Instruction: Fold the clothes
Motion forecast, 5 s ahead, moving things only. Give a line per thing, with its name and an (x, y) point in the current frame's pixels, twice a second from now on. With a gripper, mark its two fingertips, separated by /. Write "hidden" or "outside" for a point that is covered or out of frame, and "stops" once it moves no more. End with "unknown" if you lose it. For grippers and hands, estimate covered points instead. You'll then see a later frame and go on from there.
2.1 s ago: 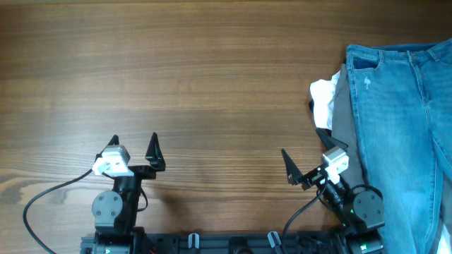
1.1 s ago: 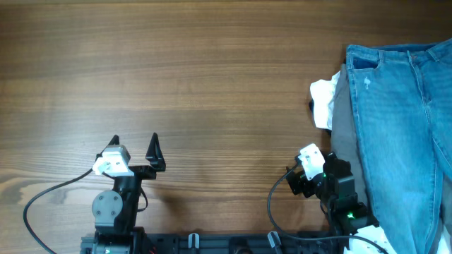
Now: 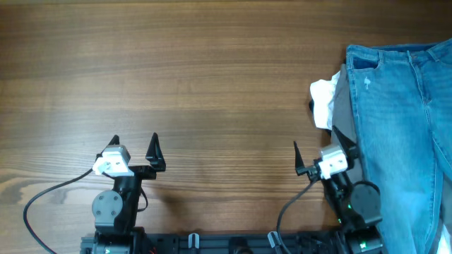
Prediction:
light blue jeans: (405, 141) (405, 141) (405, 141) (405, 141) (405, 141) (405, 141) (405, 141) (405, 141) (405, 141) (391, 137) (376, 134)
robot's left gripper: (118, 136)/(154, 134) (118, 136)/(154, 134) (118, 136)/(154, 134) (118, 136)/(154, 134) (118, 136)/(154, 134) (123, 135)/(158, 135) (130, 132)/(165, 137) (108, 96)/(149, 87) (125, 97)/(162, 89) stops
robot's right gripper: (296, 141)/(333, 127) (310, 135)/(350, 125) (310, 135)/(350, 125) (306, 137)/(345, 125) (303, 138)/(342, 125) (281, 157)/(312, 131) (286, 142)/(317, 119) (285, 87)/(316, 86) (357, 54)/(378, 67) (345, 72)/(360, 78) (393, 53)/(394, 53)

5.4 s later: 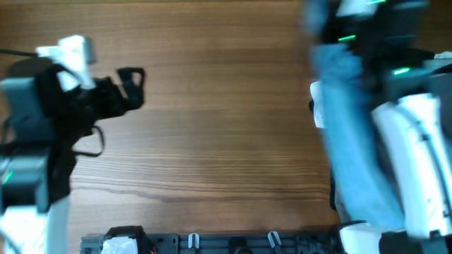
light blue jeans: (364, 131) (256, 164) (256, 164) (256, 164) (184, 147) (164, 144) (164, 144) (167, 138) stops
robot's left gripper: (95, 78)/(138, 70) (39, 74)/(97, 67) (143, 75)/(168, 69) (169, 78)/(171, 78) (52, 77)/(52, 76) (12, 69)/(31, 51) (69, 77)/(91, 63) (70, 99)/(94, 83) (8, 146)/(22, 124) (22, 197)/(27, 176) (13, 198)/(20, 180)
robot's right gripper: (295, 10)/(295, 9) (192, 84)/(221, 70) (322, 54)/(356, 60) (312, 62)/(344, 69) (312, 62)/(344, 69) (314, 73)/(324, 75) (291, 94)/(291, 94) (301, 54)/(310, 58) (330, 58)/(348, 65) (316, 101)/(334, 109) (308, 130)/(325, 140)

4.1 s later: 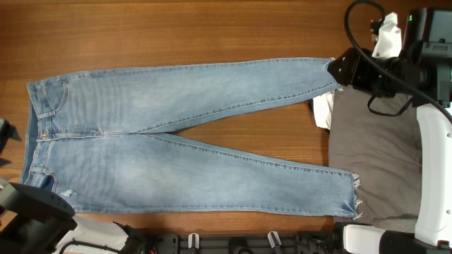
robot's left gripper: (10, 159)/(20, 140) (22, 197)/(27, 178) (16, 202)/(23, 184) (22, 198)/(22, 198) (22, 198)/(22, 198) (22, 198)/(22, 198) (22, 195)/(22, 194) (24, 195)/(24, 194) (24, 190)/(25, 186) (26, 187)/(27, 182) (27, 188)/(28, 180)
robot's right gripper: (329, 68)/(347, 75) (312, 111)/(331, 120) (308, 130)/(325, 141) (309, 130)/(330, 143) (316, 176)/(334, 190) (319, 205)/(320, 205) (317, 156)/(317, 156) (288, 161)/(288, 161) (290, 109)/(294, 111) (286, 77)/(287, 78) (238, 68)/(238, 68)

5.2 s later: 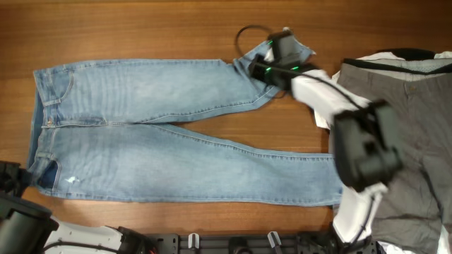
light blue jeans: (167, 130) (167, 130) (167, 130) (149, 133) (129, 134) (124, 133) (124, 134) (124, 133) (141, 130) (157, 127) (154, 121)
robot's left gripper: (27, 182)/(29, 174) outside (137, 70)/(137, 70) (114, 88)/(114, 88) (64, 109)/(71, 101) (44, 103)/(60, 87) (51, 132)/(70, 112) (36, 148)/(51, 126) (39, 190)/(48, 165) (32, 164)/(32, 164) (62, 120)/(62, 120)
robot's right gripper: (250, 67)/(255, 69) (328, 89)/(340, 96) (324, 87)/(339, 95) (323, 87)/(339, 95) (308, 141)/(324, 150) (300, 146)/(304, 149) (299, 153)/(312, 161) (307, 152)/(307, 152) (342, 96)/(342, 96) (342, 97)/(342, 98) (333, 93)/(333, 94)

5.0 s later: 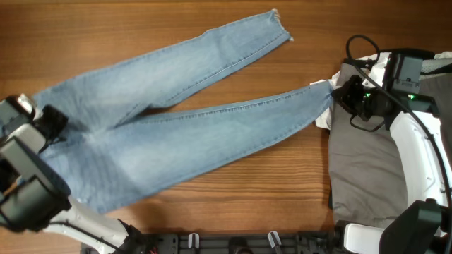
light blue jeans: (154, 121) (156, 105) (155, 103) (155, 104) (155, 104) (155, 104) (155, 104) (152, 114) (160, 123) (161, 119) (140, 119)
robot's left gripper: (62, 120)/(62, 120) (86, 97)/(89, 94) (12, 168)/(14, 162) (24, 161)/(25, 157) (28, 191)/(37, 159) (27, 186)/(31, 170) (23, 185)/(25, 175) (37, 183)/(37, 182) outside outside outside
robot's right gripper: (333, 93)/(333, 94) (319, 90)/(320, 91) (321, 98)/(322, 99) (321, 97)/(322, 98) (321, 98)/(322, 100) (322, 98)/(324, 100) (322, 97)/(325, 100) (334, 103)/(334, 103) (380, 73)/(381, 73) (376, 45)/(376, 45) (309, 11)/(309, 12)

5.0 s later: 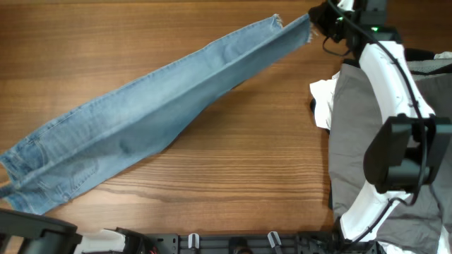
light blue jeans: (140, 119) (136, 117) (136, 116) (135, 117) (124, 112) (117, 109) stops
robot's left gripper: outside outside (24, 142)/(24, 142) (133, 137)/(134, 136) (76, 142)/(76, 141) (74, 143)/(76, 140) stops
robot's right gripper: (309, 11)/(309, 12) (297, 6)/(306, 13) (292, 59)/(307, 65) (292, 66)/(308, 72) (274, 50)/(290, 54) (250, 71)/(262, 73) (251, 63)/(262, 65) (254, 66)/(264, 67) (250, 59)/(251, 59) (261, 52)/(272, 56) (243, 65)/(243, 65)

